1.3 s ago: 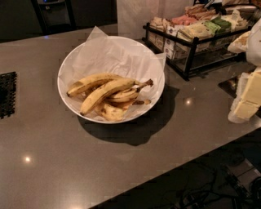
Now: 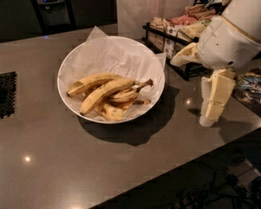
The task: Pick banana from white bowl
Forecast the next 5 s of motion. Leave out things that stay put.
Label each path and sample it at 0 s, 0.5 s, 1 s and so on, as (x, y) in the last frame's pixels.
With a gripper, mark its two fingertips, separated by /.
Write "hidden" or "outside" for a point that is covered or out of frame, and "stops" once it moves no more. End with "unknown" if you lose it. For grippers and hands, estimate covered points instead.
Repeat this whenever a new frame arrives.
robot gripper: (172, 62)/(205, 124) (151, 65)/(180, 128) (130, 68)/(156, 132) (113, 63)/(135, 129) (111, 56)/(131, 123) (112, 53)/(129, 114) (113, 56)/(127, 112) (112, 62)/(125, 113) (111, 72)/(120, 107) (110, 80)/(116, 99) (110, 82)/(115, 95)

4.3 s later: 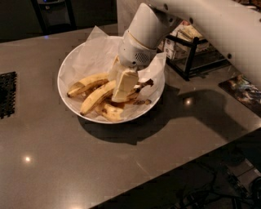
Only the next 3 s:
yellow banana: (107, 91) (106, 92) (99, 91) (90, 89) (81, 87) (87, 83) (120, 75)
robot gripper: (110, 80)/(117, 101) (110, 81)/(115, 96) (103, 79)/(108, 93) (92, 75)/(99, 91) (82, 71)/(89, 89) (88, 63)/(95, 88) (122, 54)/(126, 85)

